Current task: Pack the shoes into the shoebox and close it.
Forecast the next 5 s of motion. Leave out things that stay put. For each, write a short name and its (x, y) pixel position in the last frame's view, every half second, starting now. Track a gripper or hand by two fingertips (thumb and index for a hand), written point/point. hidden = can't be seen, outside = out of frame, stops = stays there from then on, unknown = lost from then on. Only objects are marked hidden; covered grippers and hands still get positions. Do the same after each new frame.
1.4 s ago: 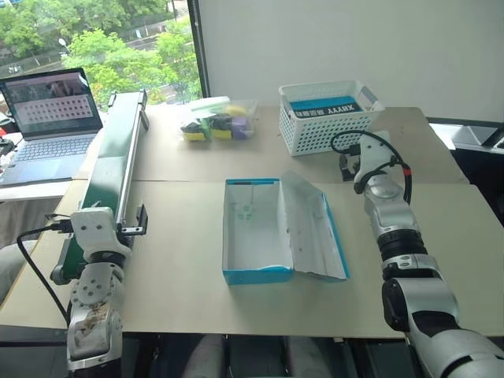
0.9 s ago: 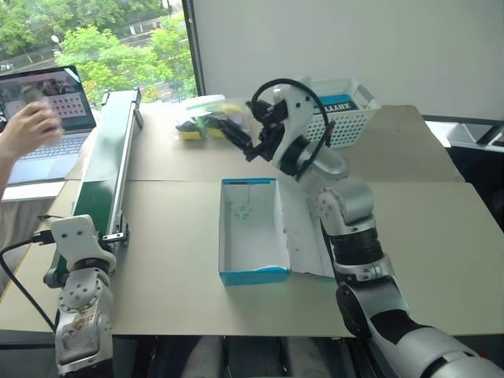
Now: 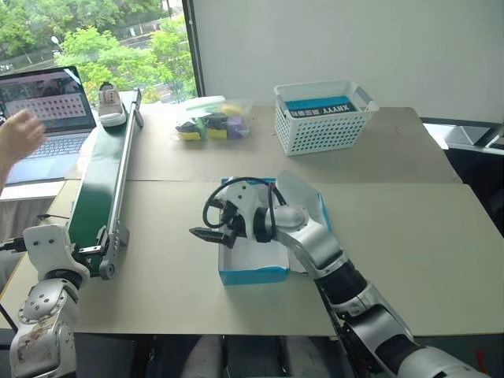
grey sneaker with white sole: (111, 106) (105, 125) (99, 145) (93, 165) (86, 189) (81, 202) (78, 203) (75, 202) (80, 213) (74, 222) (78, 222)
left gripper: (52, 240)/(91, 235) (53, 240)/(92, 235) (55, 239)/(94, 234) (56, 239)/(94, 234) (56, 239)/(95, 234) (59, 236)/(97, 230) (60, 234)/(98, 229) (60, 226)/(98, 225) (62, 220)/(97, 224) (64, 222)/(91, 222) (67, 224)/(85, 220)
right gripper: (189, 230)/(211, 203) (192, 225)/(214, 198) (195, 219)/(216, 194) (198, 215)/(218, 190) stops
human hand: (25, 116)/(35, 115) outside outside outside outside outside outside outside outside (5, 173)/(13, 176) (2, 173)/(7, 164)

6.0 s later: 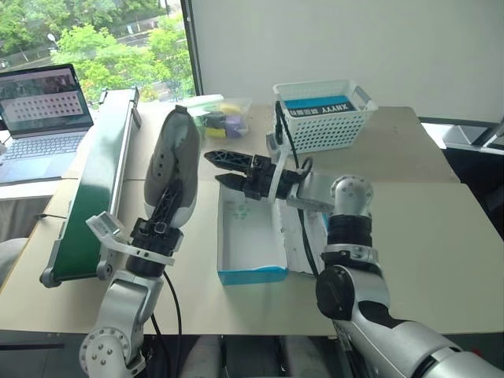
grey sneaker with white sole: (173, 167) (185, 161) (194, 160) (200, 156) (213, 147) (240, 186) (262, 217) stops
grey sneaker with white sole: hidden hidden hidden hidden hidden hidden hidden hidden (104, 86) (108, 98) (105, 116)
left gripper: (178, 179)/(173, 187) (190, 172)/(185, 182) (196, 177)/(196, 185) (197, 187)/(206, 188) (196, 200)/(216, 196) (197, 211)/(220, 216) (199, 223)/(224, 234) (138, 229)/(167, 230) (76, 235)/(110, 227) (51, 239)/(88, 229) (52, 240)/(89, 232)
right gripper: (204, 155)/(214, 177) (195, 160)/(205, 179) (199, 160)/(206, 176) (207, 152)/(213, 164) (220, 139)/(224, 149) (238, 173)/(242, 180) (252, 198)/(257, 204) (234, 206)/(243, 197) (217, 214)/(229, 190) (207, 218)/(221, 190) (207, 222)/(222, 194)

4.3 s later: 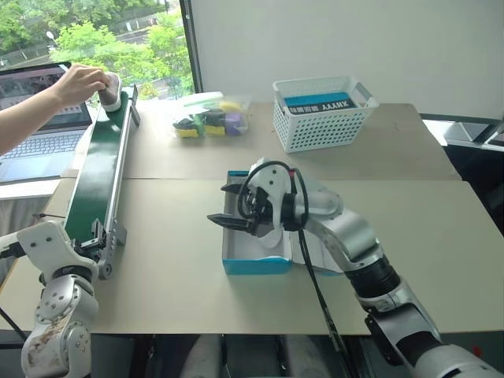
grey sneaker with white sole: (109, 91) (106, 109) (103, 127) (98, 146) (92, 169) (85, 195) (79, 215) (74, 222) (83, 230) (84, 232) (87, 229)
left gripper: (51, 239)/(87, 228) (52, 239)/(88, 231) (53, 240)/(89, 233) (53, 240)/(90, 233) (53, 239)/(90, 232) (52, 239)/(89, 232) (54, 233)/(86, 227) (61, 220)/(83, 214) (70, 219)/(86, 212) (69, 223)/(81, 217) (70, 223)/(80, 218)

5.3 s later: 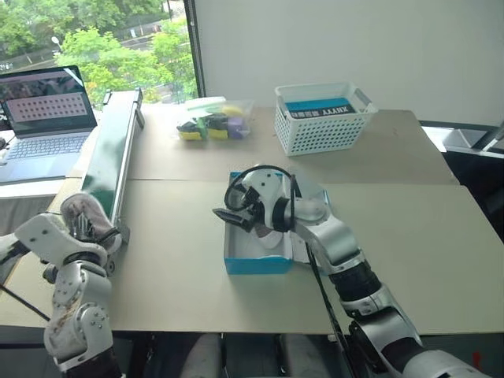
grey sneaker with white sole: (91, 224) (190, 184) (227, 197) (233, 192) (237, 186) (243, 206) (246, 220) (244, 221) stops
left gripper: (76, 219)/(85, 213) (173, 180)/(183, 181) (215, 187)/(222, 192) (217, 194)/(227, 197) (207, 204)/(223, 207) (205, 210)/(220, 213) (203, 215)/(219, 218) stops
right gripper: (213, 210)/(231, 185) (219, 185)/(228, 192) (220, 169)/(229, 183) (221, 163)/(228, 177) (228, 162)/(233, 173) (232, 182)/(238, 189) (232, 197)/(239, 201) (234, 200)/(240, 201) (236, 204)/(240, 201) (231, 215)/(234, 210) (229, 206)/(232, 202)

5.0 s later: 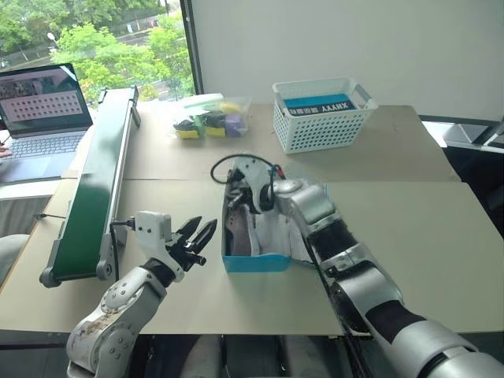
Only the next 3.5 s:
blue shoebox with hinged lid: (279, 220) (286, 221) (283, 220) (284, 214) (281, 203) (266, 204) (257, 215) (256, 217)
left gripper: (202, 216)/(217, 219) (202, 214)/(217, 218) (210, 211)/(224, 215) (214, 211)/(228, 217) (215, 213)/(228, 219) (203, 215)/(217, 219) (189, 216)/(204, 220) (193, 217)/(208, 220)
right gripper: (229, 206)/(232, 202) (278, 197)/(282, 196) (303, 305)/(308, 301) (312, 253)/(317, 248) (320, 213)/(325, 210) (284, 173)/(289, 170) (225, 198)/(230, 195) (223, 210)/(228, 206)
human hand: (5, 155)/(12, 152) (17, 161)/(30, 145) (16, 164)/(29, 150) (19, 163)/(31, 150) (18, 171)/(21, 157) (20, 172)/(19, 158) (19, 173)/(18, 159) (17, 175)/(16, 161)

